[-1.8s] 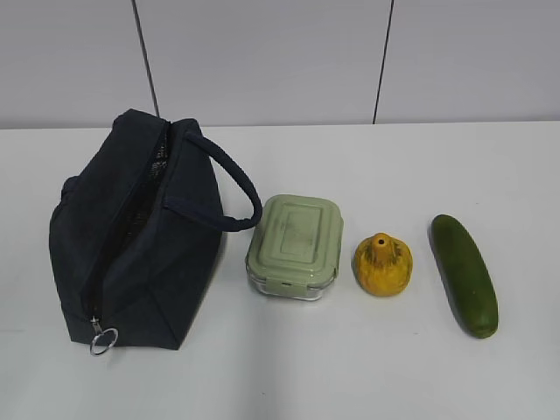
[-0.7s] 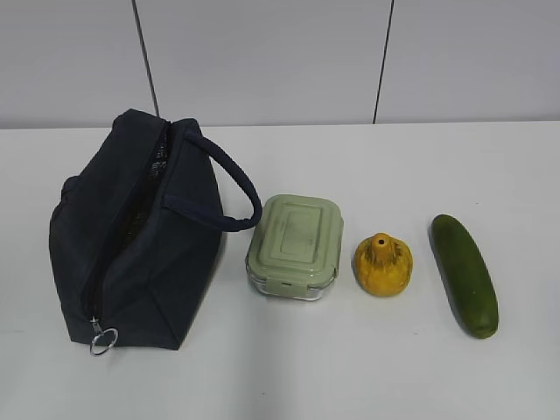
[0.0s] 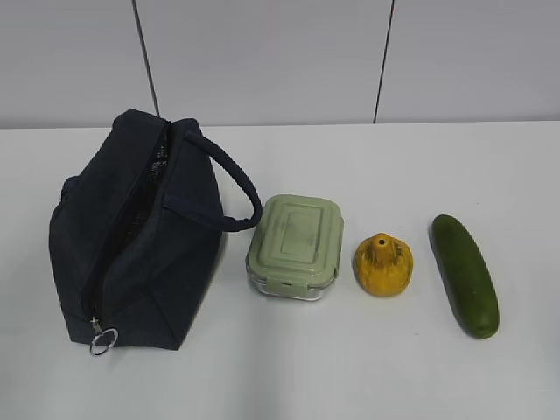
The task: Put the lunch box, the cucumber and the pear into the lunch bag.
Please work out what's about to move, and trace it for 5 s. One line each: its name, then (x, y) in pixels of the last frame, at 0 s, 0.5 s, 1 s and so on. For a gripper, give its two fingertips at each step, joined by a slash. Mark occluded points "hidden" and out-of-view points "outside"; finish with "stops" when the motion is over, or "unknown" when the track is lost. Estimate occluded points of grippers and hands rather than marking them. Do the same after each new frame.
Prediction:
green cucumber: (466, 276) (466, 276) (466, 276) (466, 276) (466, 276) (465, 267) (463, 248) (348, 210) (212, 169) (149, 163) (152, 196)
robot's left gripper: outside (24, 226)/(52, 235) (43, 217)/(73, 221) (84, 237)/(92, 238) (91, 235)/(91, 235) stops
robot's right gripper: outside outside (556, 226)/outside (522, 226)/(554, 226) (467, 217)/(509, 218) (438, 237)/(478, 239) (443, 249)/(468, 249) (258, 77)/(283, 85) (83, 64)/(112, 74) (123, 144)/(153, 141) (211, 110)/(253, 105)

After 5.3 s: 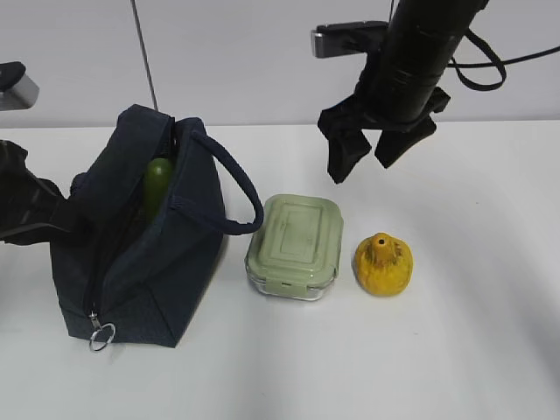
yellow pear: (383, 265) (383, 265) (384, 262) (374, 228) (174, 141) (145, 186) hidden hidden hidden hidden hidden
robot's right gripper: (333, 173)/(373, 160) (362, 236)/(401, 219) (377, 254)/(401, 243) (384, 220)/(393, 215) (180, 71)/(191, 70) (175, 186)/(183, 181) (165, 140)/(202, 124) (311, 202)/(344, 211) (313, 207)/(344, 230) (303, 232)/(330, 255) (314, 231)/(329, 244)

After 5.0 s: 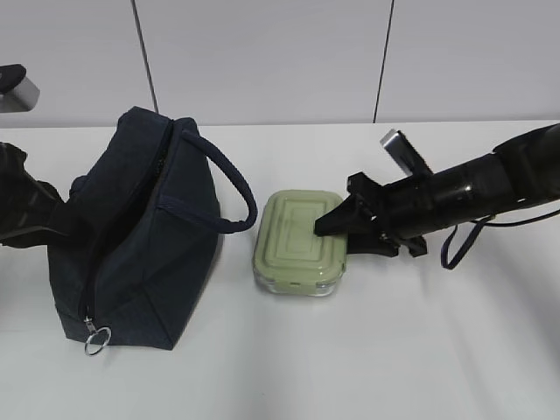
dark blue lunch bag: (137, 232) (137, 232) (143, 233) (149, 234) (145, 233) (142, 233) (140, 233) (157, 225) (230, 221) (271, 232) (275, 234)
lunch box with green lid: (301, 242) (281, 104) (236, 141) (201, 196) (154, 217) (157, 216) (162, 216) (181, 210) (254, 205) (294, 209) (297, 212)
yellow pear: hidden hidden hidden (123, 275) hidden hidden (116, 278) (116, 278) hidden (235, 265) (235, 267)
robot's left gripper: (87, 237)/(87, 237) (87, 237)/(87, 237) (87, 237)/(87, 237) (87, 235)/(87, 235) (87, 232)/(87, 232) (87, 232)/(87, 232) (87, 231)/(87, 231) (91, 220)/(91, 220) (172, 202)/(172, 202) (189, 200)/(210, 205) (155, 192)/(179, 203)
robot's right gripper: (319, 227)/(334, 240) (322, 95)/(338, 111) (161, 66)/(187, 79) (216, 176)/(241, 180) (156, 199)/(183, 201) (178, 154)/(218, 148) (173, 175)/(211, 170) (224, 162)/(224, 161) (327, 182)/(327, 182) (284, 182)/(325, 175) (284, 135)/(327, 119)

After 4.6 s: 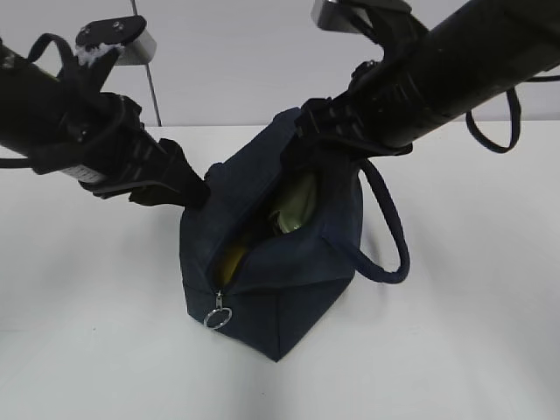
yellow pear: (235, 265) (236, 268) (236, 270) (236, 270) (236, 270) (236, 270) (239, 271) (242, 272) stops
robot's left gripper: (181, 191)/(204, 197) (157, 195)/(179, 208) (158, 194)/(179, 210) (161, 186)/(182, 200) (161, 183)/(183, 196) (161, 180)/(182, 194) stops
robot's right gripper: (285, 166)/(327, 158) (274, 172)/(319, 149) (236, 278)/(284, 236) (207, 378)/(247, 332) (203, 366)/(242, 332) (188, 342)/(229, 311) (198, 342)/(231, 318) (207, 336)/(227, 322) (220, 333)/(241, 320) (218, 342)/(248, 324) (218, 342)/(247, 323)

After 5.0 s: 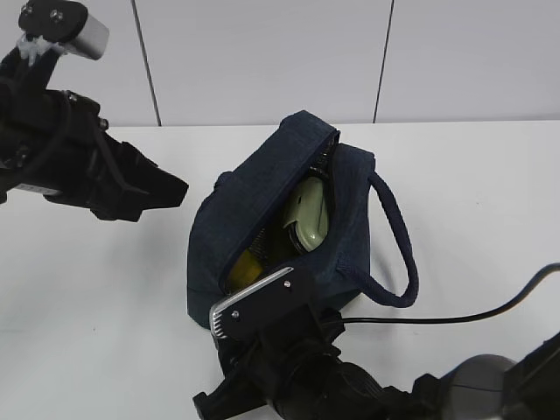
robot's left gripper: (162, 179)/(182, 192) (162, 179)/(182, 191) (162, 179)/(182, 191) (162, 178)/(182, 190) (160, 177)/(181, 190) (156, 186)/(175, 202) (174, 234)/(187, 260) (196, 265)/(207, 291) (213, 277)/(219, 288) (218, 281)/(218, 282) (217, 280)/(217, 281)
robot's right gripper: (218, 343)/(248, 324) (207, 337)/(237, 318) (219, 331)/(239, 319) (235, 338)/(235, 338) (235, 322)/(235, 322) (239, 282)/(239, 282) (237, 290)/(237, 290) (236, 292)/(236, 292) (236, 294)/(236, 294) (231, 278)/(231, 278) (256, 223)/(256, 223)

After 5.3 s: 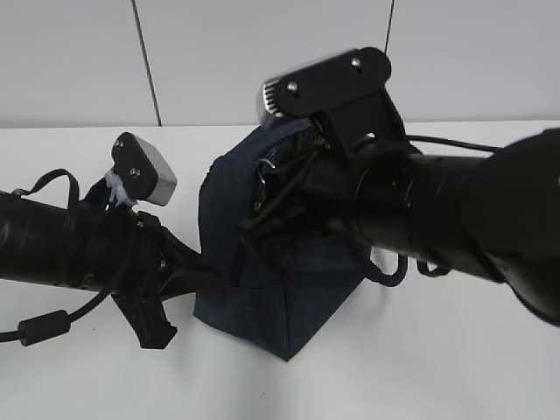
robot's left gripper: (219, 278)/(219, 279) (218, 279)/(218, 280) (217, 278)/(218, 279) (217, 279)/(217, 280) (214, 278)/(214, 278) (201, 269)/(212, 285) (116, 279)/(138, 300) outside outside stops
robot's right gripper: (274, 182)/(274, 182) (269, 159)/(269, 159) (305, 106)/(305, 106) (333, 83)/(333, 83) (357, 144)/(357, 144) (348, 124)/(371, 134) (400, 105)/(434, 105) outside outside stops

